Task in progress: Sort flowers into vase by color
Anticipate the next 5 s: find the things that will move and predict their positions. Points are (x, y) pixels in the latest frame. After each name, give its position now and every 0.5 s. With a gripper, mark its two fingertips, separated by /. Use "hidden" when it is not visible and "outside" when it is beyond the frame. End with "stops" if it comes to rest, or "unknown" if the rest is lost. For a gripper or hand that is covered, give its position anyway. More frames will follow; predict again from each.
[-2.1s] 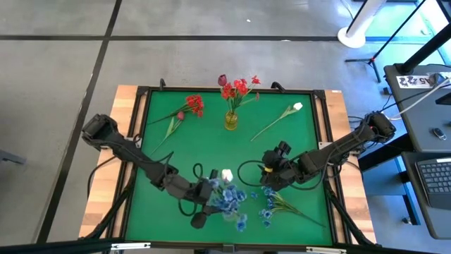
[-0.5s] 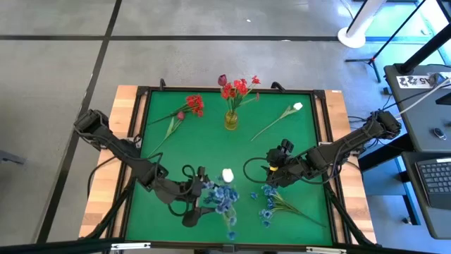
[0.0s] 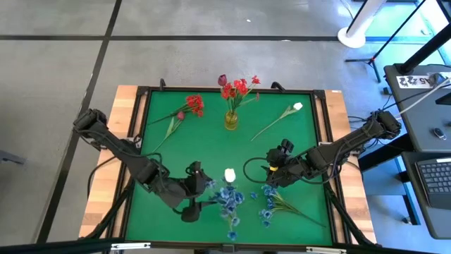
blue flower bunch: (280, 202) (280, 202) (280, 202) (280, 202) (279, 199) (280, 181) (283, 155) (274, 176) (264, 198) (255, 202) (247, 202)
robot's left gripper: (216, 184)/(215, 202) (197, 178)/(199, 196) (190, 178)/(192, 194) (194, 180)/(190, 195) (194, 178)/(191, 193) (194, 170)/(193, 186) stops
robot's right gripper: (262, 166)/(267, 155) (270, 181)/(273, 169) (283, 201)/(286, 188) (286, 211)/(288, 199) (286, 208)/(289, 199) (276, 190)/(276, 189) (277, 165)/(277, 165) (260, 195)/(260, 195) (249, 207)/(248, 206) (237, 206)/(237, 205) (235, 206)/(234, 205)

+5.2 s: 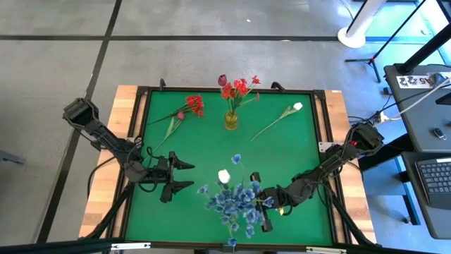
robot's left gripper: (195, 168)/(194, 183) (195, 168)/(194, 183) (194, 167)/(194, 182) (194, 167)/(193, 182) (189, 148)/(193, 160) (166, 132)/(175, 141) (158, 132)/(169, 139) (162, 133)/(173, 138) (163, 134)/(174, 139) (167, 138)/(174, 141) (170, 140)/(172, 141)
robot's right gripper: (235, 207)/(234, 203) (238, 215)/(234, 197) (248, 216)/(243, 196) (264, 200)/(265, 182) (276, 177)/(284, 163) (276, 157)/(288, 149) (257, 155)/(265, 146) (255, 155)/(260, 142) (255, 155)/(259, 142) (259, 157)/(259, 147) (266, 144)/(268, 136)

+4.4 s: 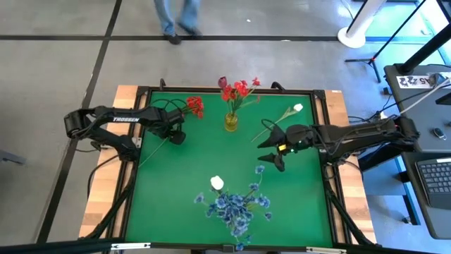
dark red tulip: (168, 134) (170, 136) (183, 118) (203, 101) (216, 94) (224, 91) (232, 93) (234, 98) (235, 103) stops
robot's left gripper: (166, 138)/(174, 142) (170, 140)/(172, 141) (190, 129)/(190, 129) (211, 114)/(211, 114) (226, 104)/(226, 104) (233, 100)/(233, 100) (235, 98)/(235, 99) (236, 96)/(237, 98) (233, 102)/(236, 111) (209, 101)/(214, 111) (196, 99)/(201, 107)
robot's right gripper: (258, 159)/(258, 148) (265, 144)/(267, 136) (266, 142)/(269, 134) (262, 152)/(262, 144) (261, 148)/(261, 139) (261, 146)/(261, 137) stops

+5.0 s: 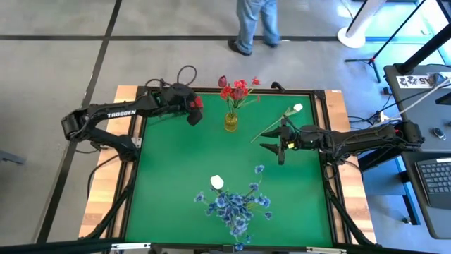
red flower bunch: (183, 110) (183, 110) (183, 110) (183, 110) (183, 110) (186, 107) (189, 104) (192, 101) (206, 95) (221, 89) (226, 89)
robot's left gripper: (196, 100)/(202, 108) (192, 100)/(197, 107) (181, 105)/(187, 112) (177, 104)/(183, 111) (179, 106)/(185, 113) (179, 112)/(185, 118) (181, 117)/(182, 118) (192, 109)/(192, 109) (211, 103)/(211, 104) (225, 98)/(225, 99) (231, 97)/(231, 98)

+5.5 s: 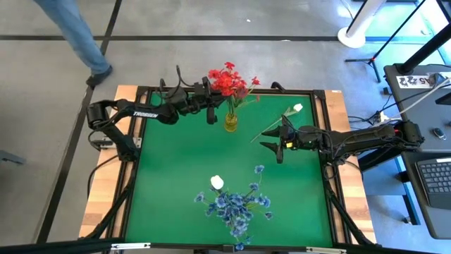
red flower bunch: (227, 87) (228, 89) (228, 90) (223, 97) (221, 103) (222, 105) stops
robot's left gripper: (231, 93)/(231, 94) (231, 95)/(232, 95) (231, 94)/(231, 95) (229, 96)/(232, 103) (223, 98)/(227, 108) (210, 101)/(214, 110) (197, 107)/(203, 116) (195, 115)/(200, 123) (200, 119)/(204, 126) stops
robot's right gripper: (260, 142)/(262, 134) (260, 142)/(262, 134) (260, 142)/(262, 133) (260, 140)/(262, 132) (260, 140)/(262, 132) (260, 140)/(263, 132) (271, 121)/(277, 117) (278, 117)/(285, 115) (282, 118)/(289, 116) (281, 119)/(288, 119) (279, 114)/(287, 115)

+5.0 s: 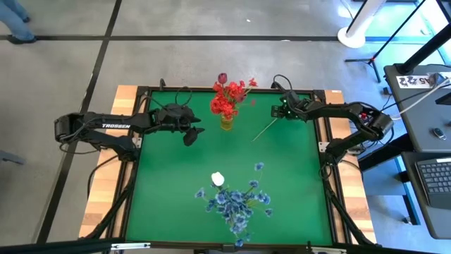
white tulip: (278, 117) (284, 117) (280, 104) (275, 99) (271, 116) (265, 130) (259, 128) (256, 118) (249, 119) (240, 122) (240, 123)
robot's left gripper: (201, 121)/(205, 130) (201, 122)/(205, 130) (202, 121)/(205, 129) (209, 120)/(211, 128) (215, 127)/(214, 137) (214, 137)/(210, 147) (220, 138)/(217, 149) (230, 120)/(230, 133) (243, 121)/(243, 135) (242, 124)/(243, 136) (242, 127)/(242, 134)
robot's right gripper: (279, 114)/(287, 115) (283, 117)/(284, 117) (277, 107)/(277, 107) (274, 100)/(274, 100) (267, 121)/(267, 121) (265, 146)/(265, 146) (255, 133)/(255, 133) (254, 123)/(254, 123) (246, 124)/(246, 124) (237, 128)/(237, 128) (237, 128)/(237, 128)

